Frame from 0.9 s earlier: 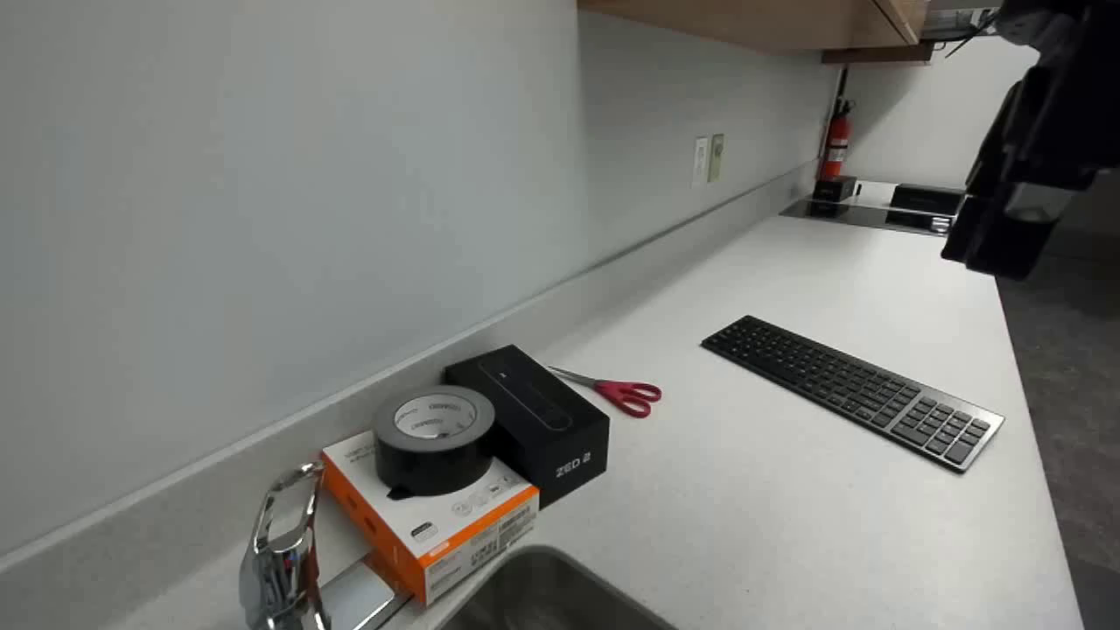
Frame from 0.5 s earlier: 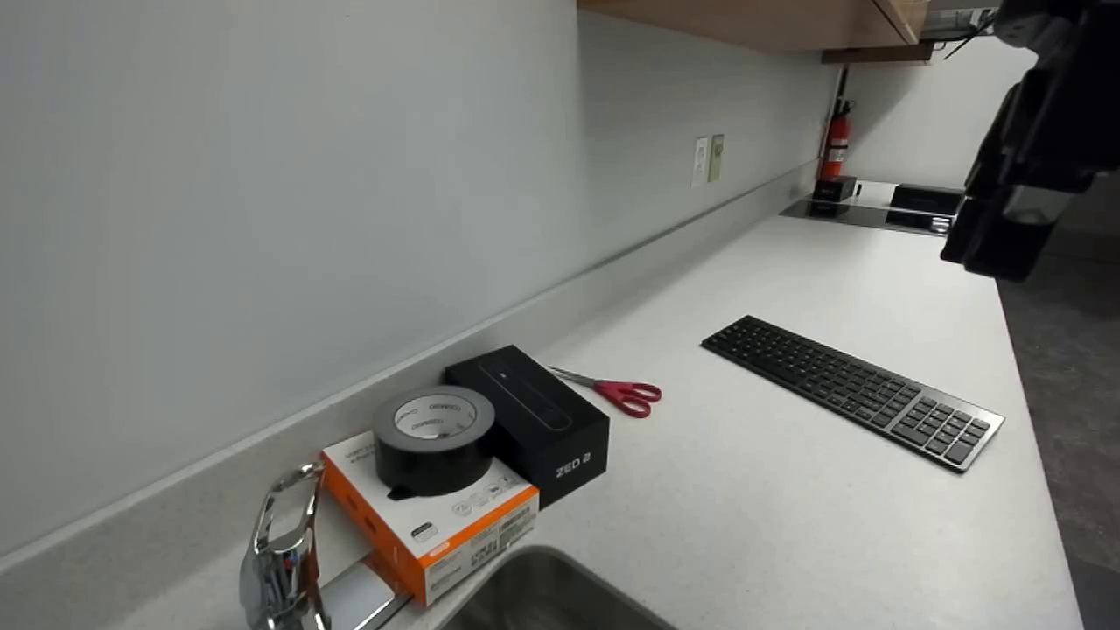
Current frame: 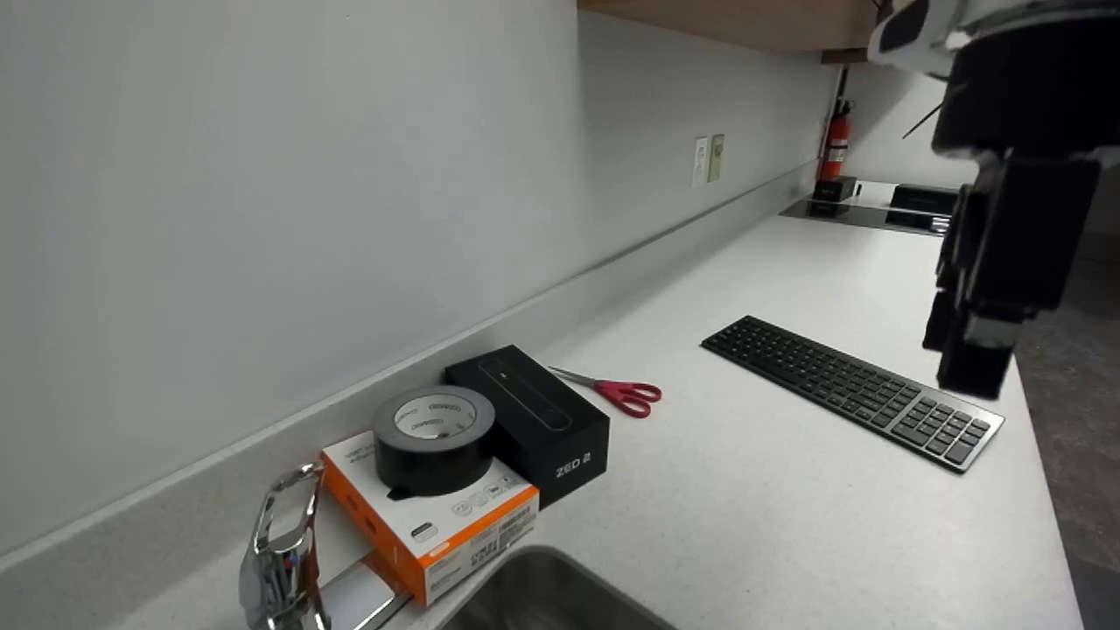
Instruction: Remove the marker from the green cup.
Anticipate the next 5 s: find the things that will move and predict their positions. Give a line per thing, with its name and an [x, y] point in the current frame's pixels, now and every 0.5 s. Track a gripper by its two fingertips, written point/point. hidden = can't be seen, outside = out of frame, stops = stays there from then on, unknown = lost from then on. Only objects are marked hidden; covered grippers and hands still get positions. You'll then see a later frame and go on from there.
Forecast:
gray marker with blue cap: hidden hidden hidden hidden hidden hidden hidden [933, 619] [869, 514] [806, 473] [747, 481]
gripper: [946, 350]/[966, 390] [941, 479]/[971, 557] [939, 495]/[970, 579] [902, 566]/outside outside outside outside [926, 543]/[930, 559] [877, 403]/[872, 406] [799, 428]/[791, 431] [744, 421]/[726, 423]

